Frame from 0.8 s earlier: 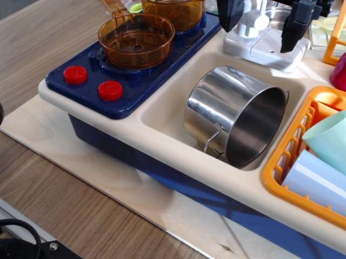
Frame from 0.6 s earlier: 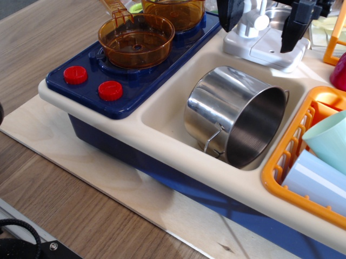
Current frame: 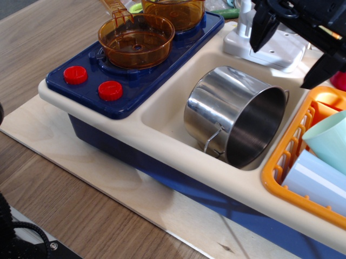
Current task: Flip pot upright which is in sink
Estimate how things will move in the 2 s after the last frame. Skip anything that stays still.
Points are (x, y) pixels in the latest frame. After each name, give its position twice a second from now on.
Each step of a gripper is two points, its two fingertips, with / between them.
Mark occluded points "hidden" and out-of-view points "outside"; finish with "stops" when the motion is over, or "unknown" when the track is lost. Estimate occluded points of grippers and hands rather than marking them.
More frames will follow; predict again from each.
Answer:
stainless steel pot: (236, 117) (236, 117) (233, 115) (228, 112) (230, 110)
black robot gripper: (254, 52)/(302, 87) (238, 68)/(281, 105) (226, 76)/(261, 109) (217, 74)/(242, 92) (209, 74)/(224, 83)

